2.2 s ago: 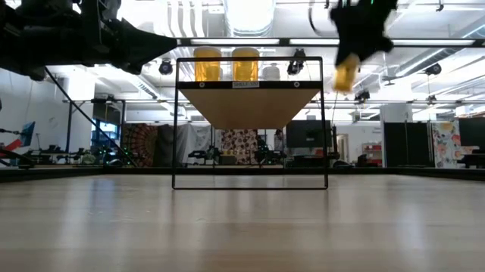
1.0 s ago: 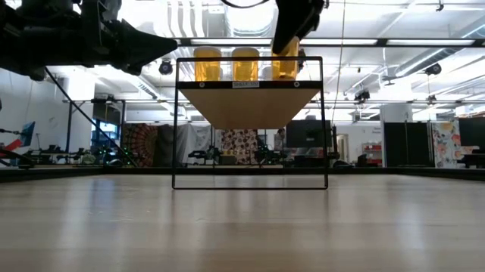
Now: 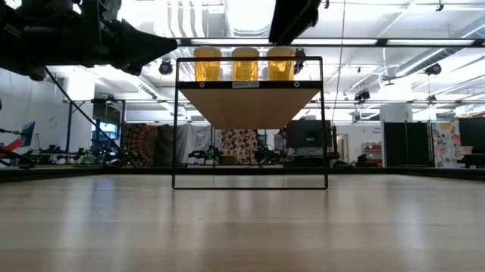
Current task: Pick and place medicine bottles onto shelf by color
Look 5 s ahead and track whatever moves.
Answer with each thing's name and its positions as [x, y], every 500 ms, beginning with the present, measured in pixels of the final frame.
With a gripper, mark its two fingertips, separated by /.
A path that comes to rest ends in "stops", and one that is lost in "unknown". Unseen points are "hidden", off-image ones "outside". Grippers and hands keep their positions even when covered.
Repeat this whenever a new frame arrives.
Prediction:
slim amber pill bottle: hidden hidden hidden hidden hidden hidden hidden hidden [272, 18] [272, 47] hidden
robot's left gripper: [176, 45]/[176, 45] [176, 45]/[176, 45] [178, 40]/[177, 40] [177, 40]/[177, 40] [177, 44]/[177, 44] [177, 44]/[177, 44] [177, 44]/[177, 44] [177, 41]/[177, 41] [176, 45]/[176, 45] [182, 56]/[182, 56] [185, 57]/[185, 57]
robot's right gripper: [272, 43]/[277, 51] outside/[367, 9] outside outside outside outside outside outside [273, 10]/[275, 17] [272, 63]/[274, 68] [269, 80]/[270, 84]

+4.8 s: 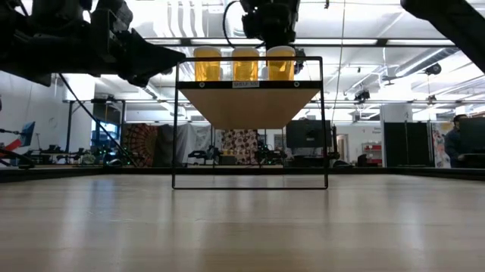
robot's left gripper: [184, 58]/[184, 58] [185, 58]/[184, 58] [184, 58]/[184, 58] [184, 58]/[184, 58] [184, 58]/[184, 58] [184, 58]/[184, 58] [184, 59]/[184, 59] [184, 59]/[184, 59] [183, 57]/[183, 57] [191, 33]/[191, 33] [149, 34]/[149, 34]
robot's right gripper: [270, 75]/[271, 79] [268, 80]/[270, 84] [267, 79]/[269, 83] [268, 81]/[270, 85] [265, 80]/[268, 87] [277, 61]/[278, 64] [280, 82]/[280, 82] [276, 86]/[276, 86] [287, 79]/[287, 79] [323, 59]/[323, 59] [345, 65]/[345, 65]

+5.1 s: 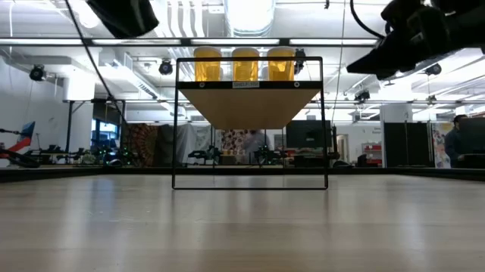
white melatonin bottle: hidden hidden hidden hidden hidden hidden hidden [235, 136] [226, 151] [224, 155] [224, 155]
robot's left gripper: [136, 33]/[136, 33] outside outside outside outside outside [96, 70]/[105, 46] [235, 104]/[257, 87] [205, 116]/[231, 100] [204, 113]/[239, 87] outside
robot's right gripper: [347, 67]/[347, 67] [351, 78]/[351, 78] [353, 84]/[353, 84] [353, 84]/[353, 84] [353, 85]/[353, 85] [353, 85]/[353, 85] [353, 85]/[353, 85] [353, 85]/[353, 85] [353, 86]/[353, 86] [353, 86]/[353, 86] [352, 68]/[352, 68]

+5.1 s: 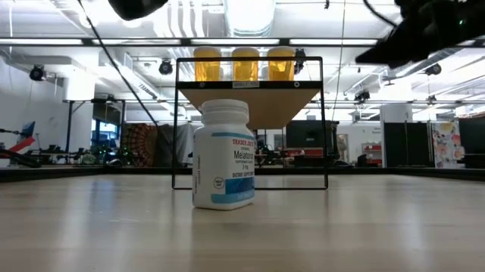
white melatonin bottle: [224, 155] [224, 155] [224, 155] [224, 155] [229, 146] [255, 105] [282, 63] [298, 39] hidden hidden hidden
robot's left gripper: outside outside outside [125, 1]/outside [124, 7]/[123, 6] [124, 5]/[123, 4] outside [170, 15]/[170, 14] [182, 31]/[182, 31] stops
robot's right gripper: [355, 60]/[355, 60] [401, 11]/[401, 11] [402, 34]/[396, 51] [243, 80]/[269, 100] [208, 108]/[233, 118] [199, 52]/[211, 66] outside [293, 47]/[288, 53] [273, 76]/[270, 80] [268, 85]/[265, 89] [267, 87]/[264, 91]

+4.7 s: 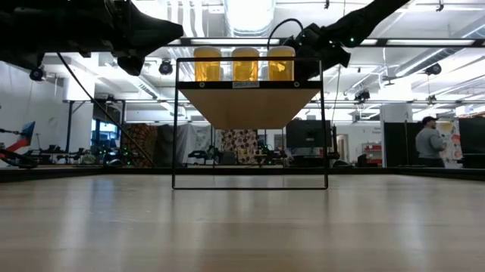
robot's left gripper: [182, 31]/[182, 30] [182, 31]/[181, 30] [178, 23]/[178, 23] [178, 56]/[178, 56] [167, 62]/[167, 62] [155, 69]/[155, 69] [149, 73]/[149, 73] [137, 81]/[137, 81] [134, 88]/[134, 88] stops
robot's right gripper: [268, 86]/[265, 90] [268, 85]/[264, 90] [282, 59]/[279, 64] [302, 65]/[302, 65] [339, 65]/[339, 65] [358, 82]/[358, 82] [369, 89]/[369, 89] [369, 93]/[369, 93] [368, 95]/[368, 95] stops

